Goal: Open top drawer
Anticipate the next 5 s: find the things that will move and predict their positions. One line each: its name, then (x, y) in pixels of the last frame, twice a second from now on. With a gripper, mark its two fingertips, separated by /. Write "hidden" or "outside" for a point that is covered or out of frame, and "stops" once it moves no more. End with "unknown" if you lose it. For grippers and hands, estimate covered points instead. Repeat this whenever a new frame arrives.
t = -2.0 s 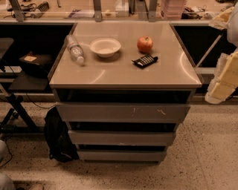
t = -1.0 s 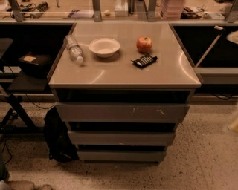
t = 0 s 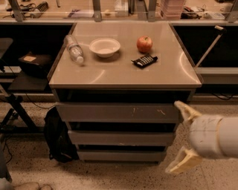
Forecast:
robot gripper: (176, 103)/(167, 171) (172, 110)/(164, 176) (160, 105)/(154, 167) (143, 95)/(141, 152) (130, 92)/(131, 147) (133, 96)/(134, 149) (146, 97)/(146, 144) (157, 96)/(154, 141) (163, 95)/(160, 134) (170, 94)/(165, 127) (172, 94)/(165, 127)

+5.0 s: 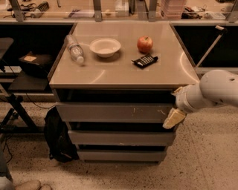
gray drawer with scratched front: (123, 104) (123, 104) (123, 104) (123, 104) (123, 104) (123, 104) (123, 105) (122, 108) (122, 110) (123, 113) (123, 117)
robot gripper: (172, 94)/(165, 127) (167, 97)/(156, 137) (164, 100)/(152, 142) (157, 96)/(150, 135) (155, 94)/(150, 133) (153, 98)/(149, 126) (152, 101)/(148, 116) (151, 105)/(148, 119) (151, 110)/(149, 123) (151, 116)/(149, 128) (150, 122)/(149, 133)

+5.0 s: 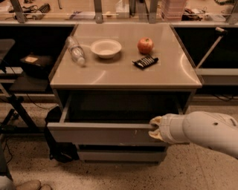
gray drawer with scratched front: (123, 117) (122, 118) (122, 120) (122, 122) (122, 123) (122, 124) (122, 124) (122, 126) stops
robot gripper: (150, 122)/(149, 133) (152, 126)/(150, 138) (153, 129)/(151, 142) (154, 132)/(152, 145) (155, 134)/(154, 148) (156, 136)/(155, 150) (157, 137)/(155, 150) (158, 140)/(156, 153) (159, 141)/(157, 154) (159, 142)/(157, 155) (160, 143)/(158, 157)

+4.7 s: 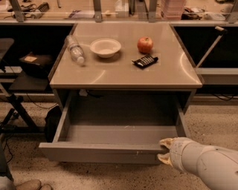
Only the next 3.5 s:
robot gripper: (160, 142)/(158, 156) (160, 143)/(159, 157) (161, 144)/(159, 158) (162, 145)/(160, 158) (163, 146)/(161, 159) (169, 152)/(168, 161) outside outside

